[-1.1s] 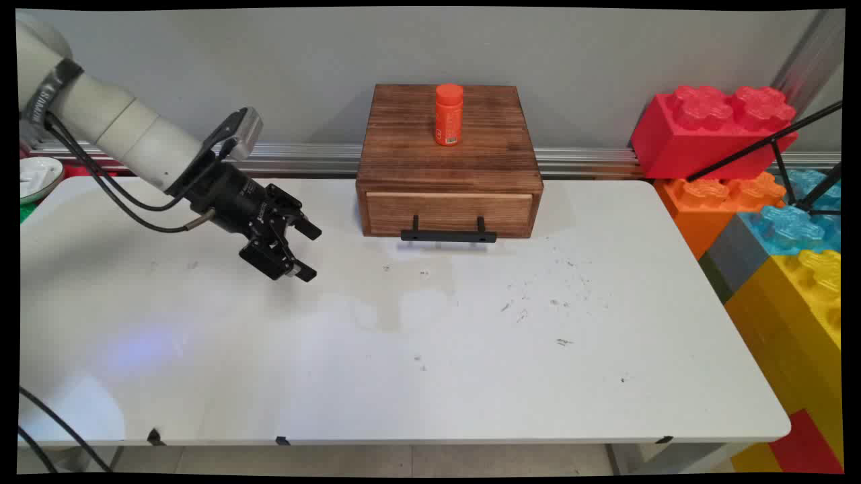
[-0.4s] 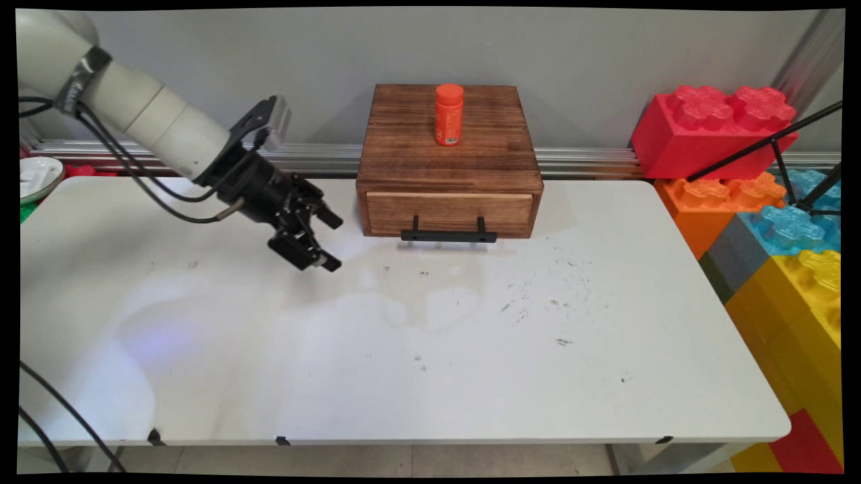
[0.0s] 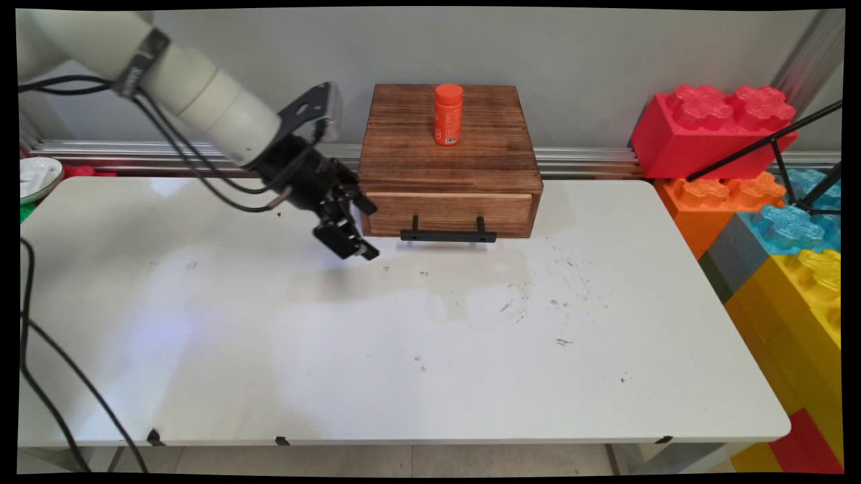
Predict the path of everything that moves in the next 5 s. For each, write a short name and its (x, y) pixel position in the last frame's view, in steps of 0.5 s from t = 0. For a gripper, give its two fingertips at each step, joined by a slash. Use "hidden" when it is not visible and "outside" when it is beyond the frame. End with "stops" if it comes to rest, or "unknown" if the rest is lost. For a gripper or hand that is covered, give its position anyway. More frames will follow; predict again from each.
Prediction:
wooden drawer with black handle: (449, 194) (449, 194) (449, 194) (449, 194) (449, 194) (449, 194) (449, 198) (450, 207) (450, 217) (451, 227) (451, 238)
black robot gripper: (374, 210)/(375, 254) (412, 204)/(413, 251) (433, 212)/(432, 258) (441, 222)/(440, 266) (449, 230)/(449, 273) (455, 235)/(455, 278) (457, 241)/(459, 285) (457, 257)/(459, 304) (456, 274)/(459, 322) (456, 290)/(458, 341) (454, 307)/(457, 361)

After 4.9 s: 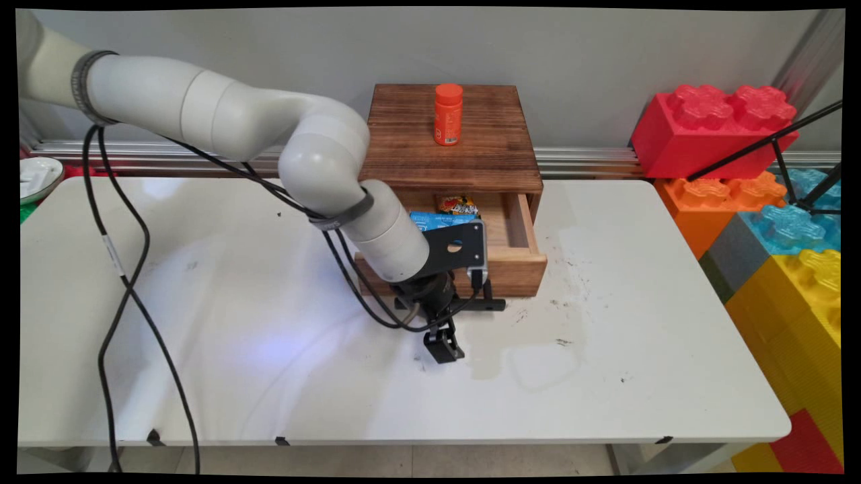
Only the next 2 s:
wooden drawer with black handle: (451, 235) (452, 245) (453, 256) (454, 266) (455, 277)
blue box: (443, 225) (443, 237) (442, 251) (442, 265) (441, 280)
colorful snack packet: (459, 210) (459, 221) (460, 234) (460, 247) (461, 259)
black robot gripper: (455, 302)/(457, 356) (453, 319)/(456, 375) (453, 338)/(455, 397) (452, 357)/(454, 419) (451, 376)/(453, 441)

